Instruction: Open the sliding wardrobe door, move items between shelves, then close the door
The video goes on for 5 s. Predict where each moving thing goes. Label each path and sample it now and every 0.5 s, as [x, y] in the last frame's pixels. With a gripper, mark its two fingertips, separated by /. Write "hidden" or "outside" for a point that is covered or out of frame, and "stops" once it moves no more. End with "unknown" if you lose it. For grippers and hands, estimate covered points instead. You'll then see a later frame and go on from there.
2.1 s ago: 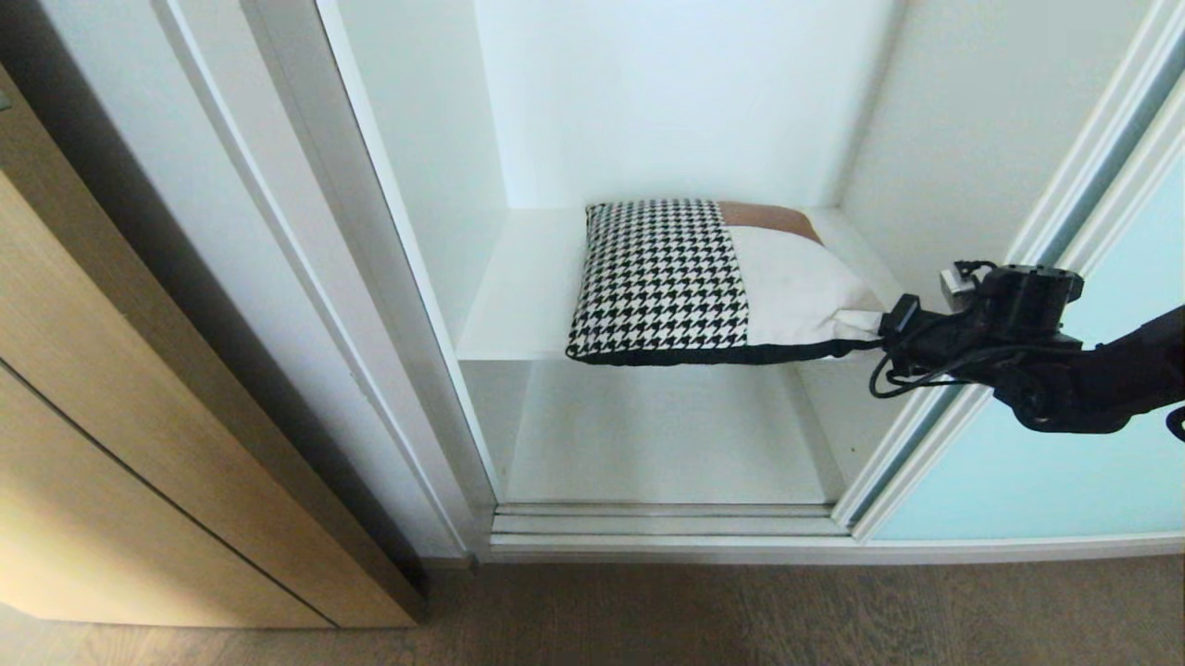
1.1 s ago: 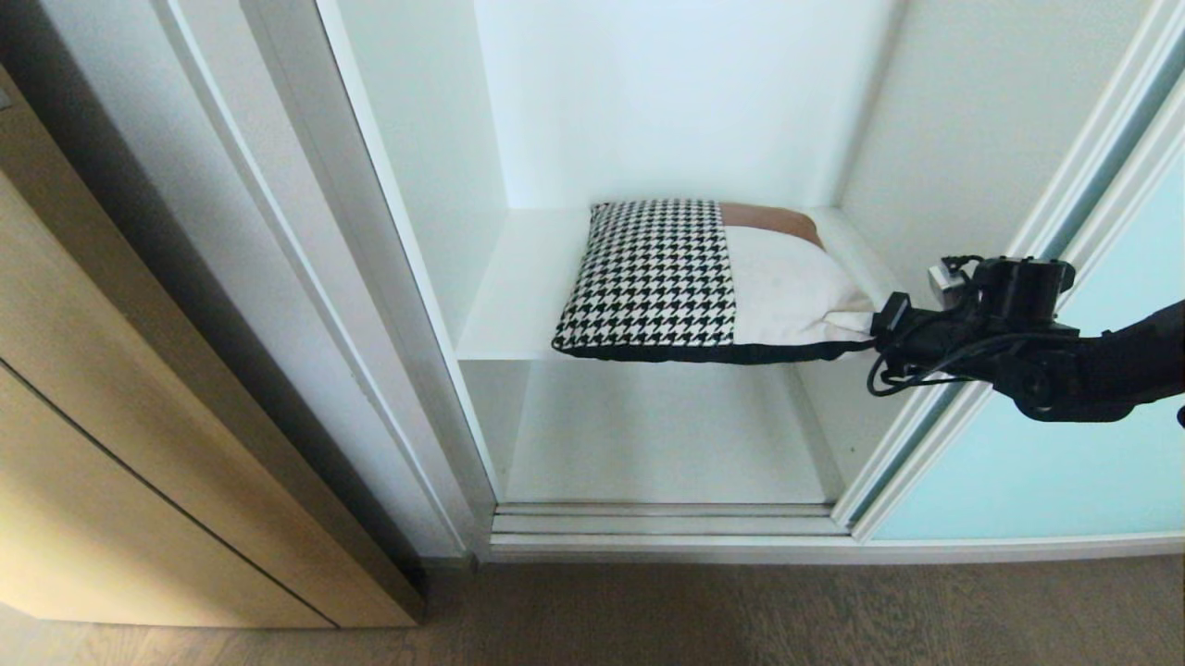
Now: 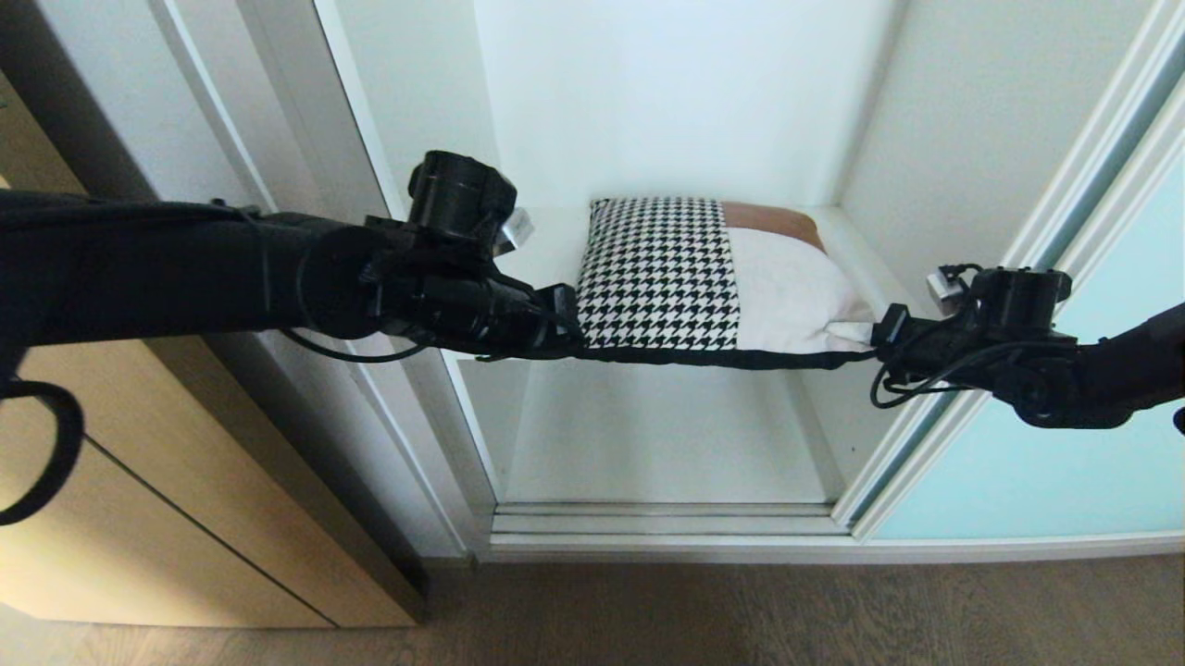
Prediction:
houndstooth patchwork pillow: [713, 283] [718, 287] [721, 288] [723, 291] [724, 293] [724, 294] [724, 294] [722, 296] [717, 309] [722, 332] [748, 371]
robot's left gripper: [571, 339]/[574, 338] [549, 345]/[588, 334] [558, 333]/[600, 310] [564, 348]/[608, 329] [563, 319]/[607, 300] [570, 336]/[612, 318] [580, 325]/[604, 316] [593, 327]/[597, 325] [591, 346]/[596, 344] [582, 360]/[588, 358] [592, 389]/[599, 387]
robot's right gripper: [830, 333]/[833, 338] [835, 338]/[838, 343] [833, 339]/[837, 345] [833, 346]/[836, 352] [826, 356]/[830, 362] [827, 355]/[831, 361] [828, 355]/[831, 360] [826, 357]/[829, 363] [836, 359]/[839, 364] [859, 358]/[862, 364] [892, 385]/[895, 391]

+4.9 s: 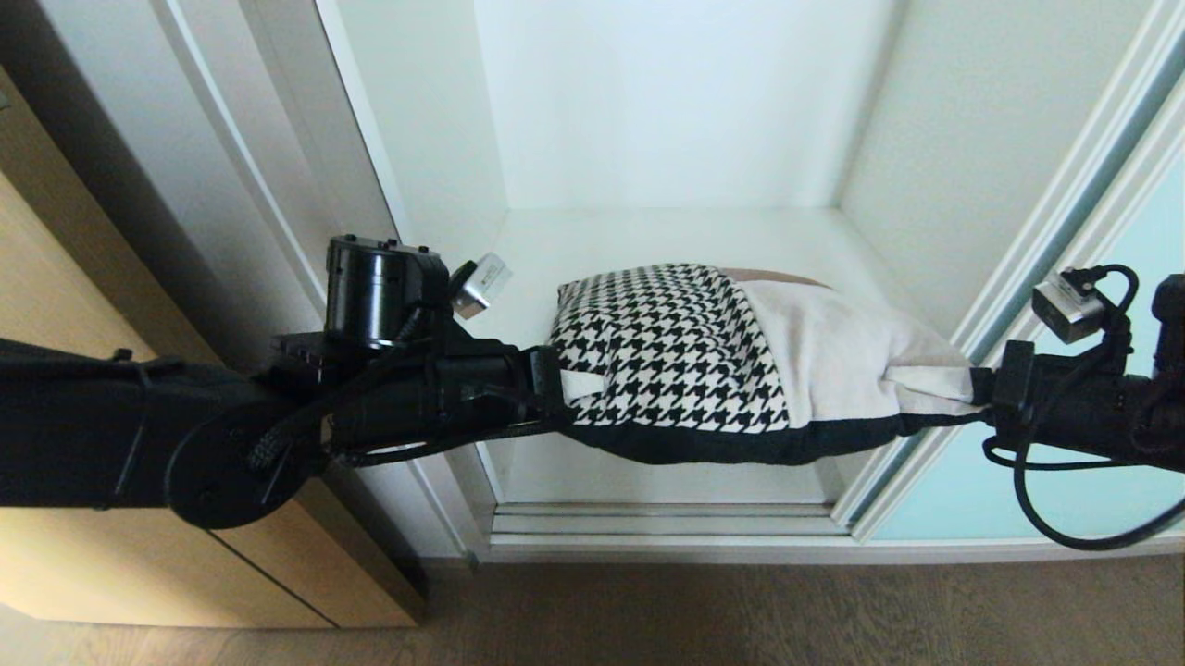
houndstooth patchwork pillow: [744, 366] [772, 404] [790, 511] [797, 566] [799, 585] [798, 597] [795, 600] [790, 604] [787, 606] [785, 603] [781, 594]
robot's left gripper: [590, 384]/[597, 383] [587, 416]/[595, 415] [587, 469]/[596, 469] [601, 529]/[610, 532] [602, 551]/[611, 554] [601, 572]/[610, 575] [602, 569]/[611, 571] [590, 572]/[600, 574] [586, 579]/[595, 582] [592, 572]/[601, 574] [596, 569]/[605, 571]
robot's right gripper: [886, 380]/[889, 386] [933, 416]/[935, 422] [966, 452]/[968, 458] [974, 511]/[975, 516] [951, 550]/[952, 554] [933, 567]/[934, 571] [929, 562]/[931, 565] [925, 575]/[927, 578] [916, 577]/[918, 580] [908, 573]/[911, 576] [901, 564]/[903, 568]

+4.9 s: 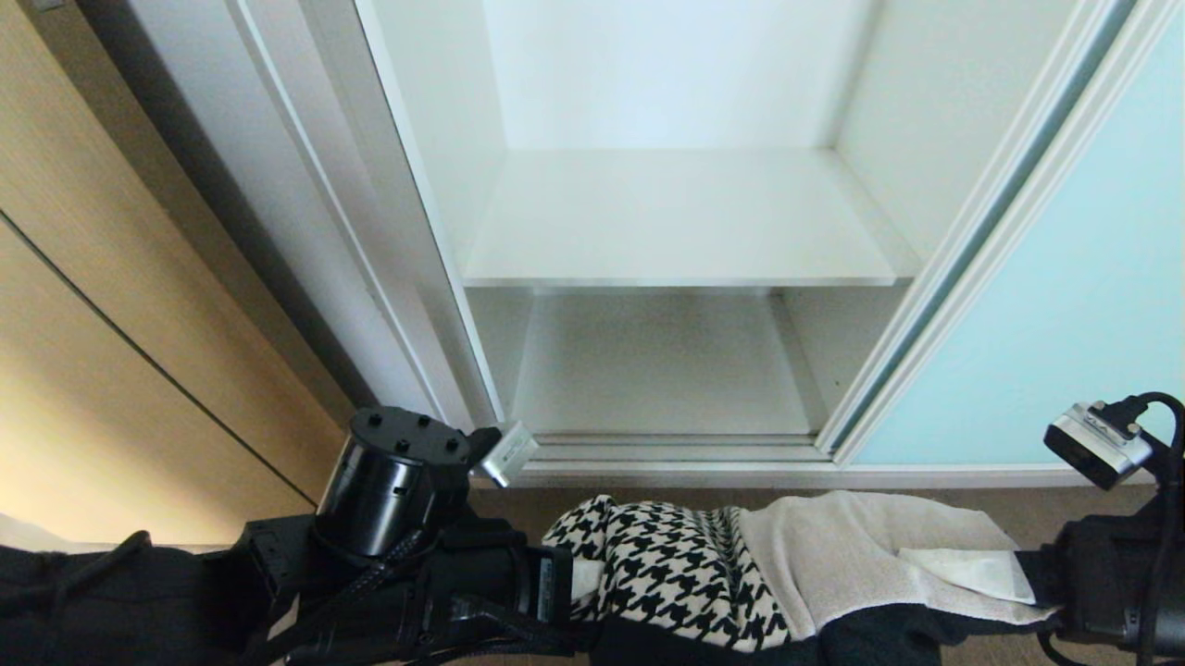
houndstooth patchwork pillow: [781, 596] [776, 585] [771, 581] [768, 574] [766, 569] [764, 564] [760, 557] [744, 524] [717, 445] [708, 384] [724, 318]
robot's left gripper: [595, 569]/[605, 571] [603, 556]/[612, 558] [606, 559]/[615, 560] [605, 566]/[614, 567] [606, 556]/[615, 557] [607, 558]/[616, 559] [605, 556]/[613, 557] [608, 507]/[617, 508] [618, 451]/[627, 451] [607, 376]/[615, 376] [595, 319]/[604, 318]
robot's right gripper: [903, 567]/[905, 570] [886, 556]/[889, 560] [875, 548]/[878, 551] [873, 551]/[877, 554] [872, 550]/[875, 554] [870, 553]/[874, 557] [868, 550]/[872, 554] [840, 504]/[844, 509] [803, 409]/[808, 414] [790, 338]/[794, 342] [822, 281]/[825, 287]

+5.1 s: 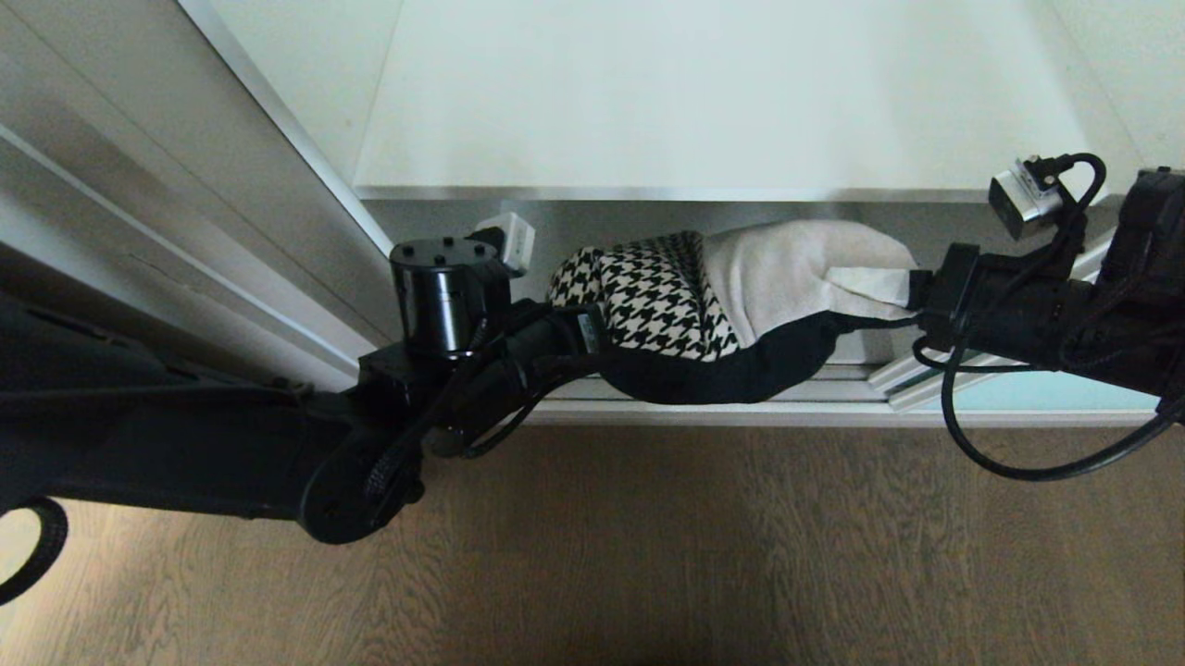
houndstooth patchwork pillow: [726, 309] [705, 398] [694, 427] [694, 415] [697, 365] [702, 318] [693, 318] [682, 321] [676, 318] [672, 315] [669, 309]
robot's left gripper: [595, 316]/[603, 315] [593, 397]/[601, 396] [579, 452]/[586, 451] [569, 442]/[576, 441] [570, 339]/[577, 337] [572, 275]/[580, 273] [582, 329]/[589, 329] [567, 363]/[573, 362] [564, 406]/[570, 406] [556, 395]/[562, 395] [553, 379]/[559, 379]
robot's right gripper: [827, 284]/[830, 289] [790, 388]/[794, 391] [773, 435]/[778, 438] [772, 427]/[777, 430] [795, 356]/[799, 359] [808, 311]/[813, 314] [782, 348]/[786, 351] [767, 362]/[771, 365] [771, 377]/[777, 380] [773, 394]/[779, 397] [761, 387]/[767, 390]

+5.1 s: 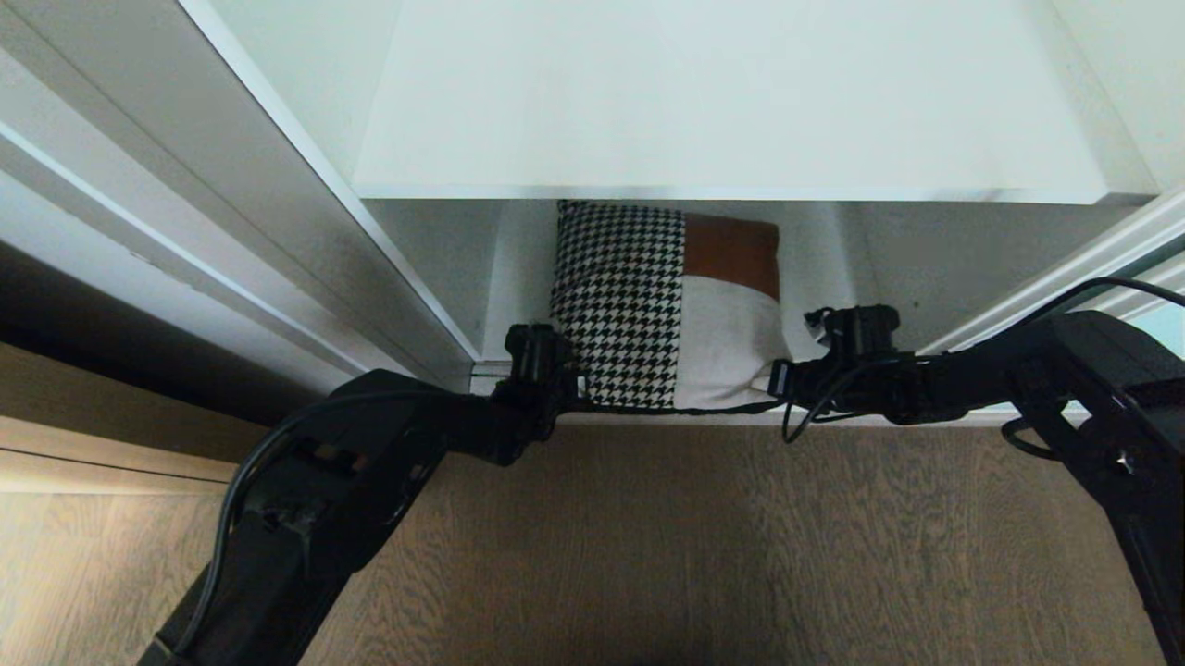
robot's left gripper: [553, 377]/[559, 377] [549, 371]/[555, 371] [544, 363]/[550, 363] [532, 358]/[560, 358] [524, 363]/[574, 362] [564, 394]/[623, 402] [610, 399]/[619, 400] [617, 416]/[618, 416] [611, 382]/[612, 382] [607, 398]/[608, 399] [606, 395]/[607, 396]
robot's right gripper: [761, 389]/[767, 391] [768, 371]/[774, 374] [767, 360]/[773, 363] [765, 363]/[771, 366] [764, 371]/[770, 373] [760, 371]/[767, 373] [759, 371]/[765, 374] [763, 377]/[770, 380] [762, 379]/[768, 382] [761, 381]/[768, 384] [750, 374]/[778, 385]

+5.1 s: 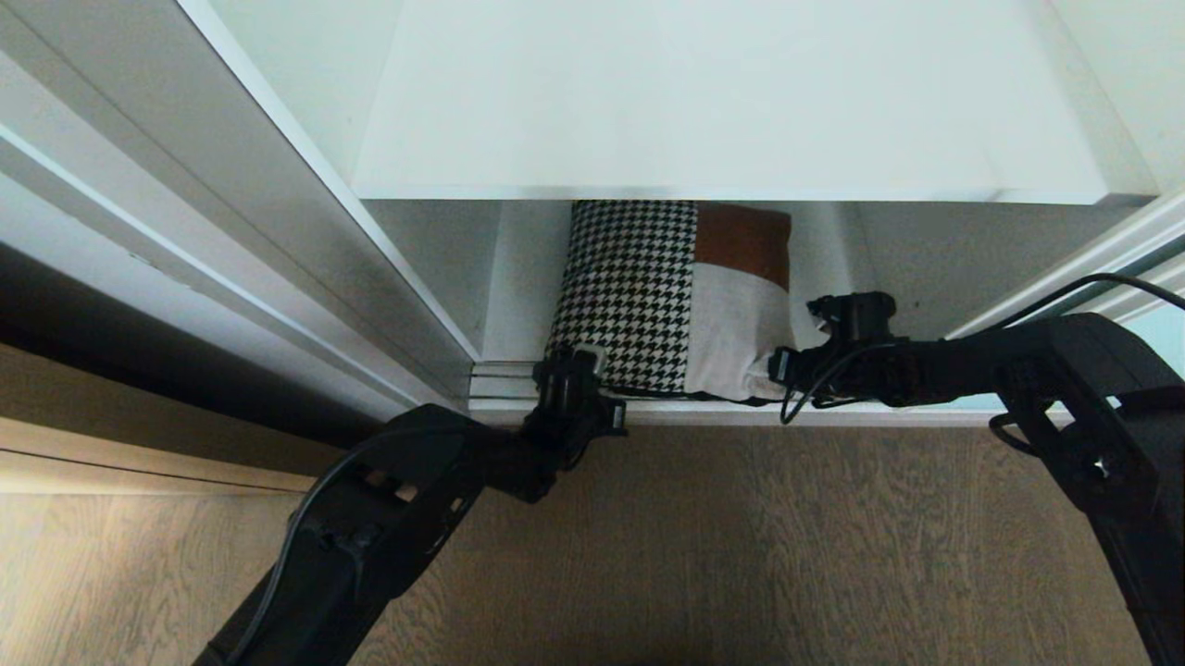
houndstooth patchwork pillow: [674, 296] [674, 296] [674, 296] [674, 296] [673, 294] [673, 292] [672, 289] [667, 277] stops
robot's left gripper: [607, 394]/[607, 395] [608, 399]/[608, 400] [608, 396]/[608, 397] [605, 397]/[606, 397] [605, 391]/[606, 392] [602, 388]/[603, 388] [597, 388]/[598, 389] [596, 388]/[597, 388] [574, 377]/[575, 377] [579, 353]/[580, 353] [579, 354]/[580, 354]
robot's right gripper: [749, 372]/[779, 384] [753, 372]/[796, 389] [764, 387]/[809, 408] [769, 434]/[772, 435] [746, 445]/[747, 445] [733, 441]/[733, 441] [726, 403]/[726, 403] [719, 368]/[720, 368] [716, 369]/[717, 370] [717, 378]/[718, 378] [711, 389]/[712, 389]

